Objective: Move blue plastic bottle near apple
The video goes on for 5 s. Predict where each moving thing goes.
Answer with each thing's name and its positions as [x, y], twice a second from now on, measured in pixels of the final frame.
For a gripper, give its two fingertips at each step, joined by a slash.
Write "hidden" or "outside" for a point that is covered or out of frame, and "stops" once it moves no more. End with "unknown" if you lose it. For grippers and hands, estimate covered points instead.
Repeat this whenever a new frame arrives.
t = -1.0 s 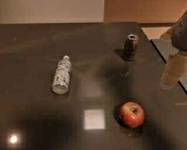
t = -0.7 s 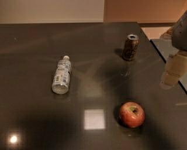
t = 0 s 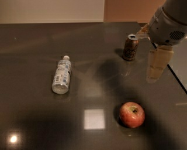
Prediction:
robot gripper: [136, 37]/[150, 82] [111, 34]/[135, 76] [88, 33]/[120, 70] [77, 39]/[115, 69] [65, 46]/[111, 69] [60, 46]/[106, 66] [55, 46]/[102, 64] [48, 47]/[95, 62] [37, 51]/[83, 64] [37, 57]/[81, 68] [41, 64]/[84, 72]

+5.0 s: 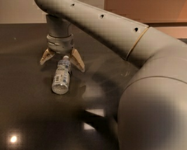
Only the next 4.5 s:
plastic bottle with blue and white label: [62, 76] [62, 76] [62, 76] [69, 75] [82, 75] [97, 78] [108, 81] [114, 85] [117, 89] [117, 89]
robot gripper: [41, 64]/[84, 72] [48, 71]/[78, 75] [54, 75]/[72, 77] [62, 73]/[79, 76] [75, 72]/[93, 77] [90, 74]/[108, 80] [101, 78]/[119, 85] [107, 81]/[125, 89] [110, 85]/[129, 92] [109, 85]/[128, 93]

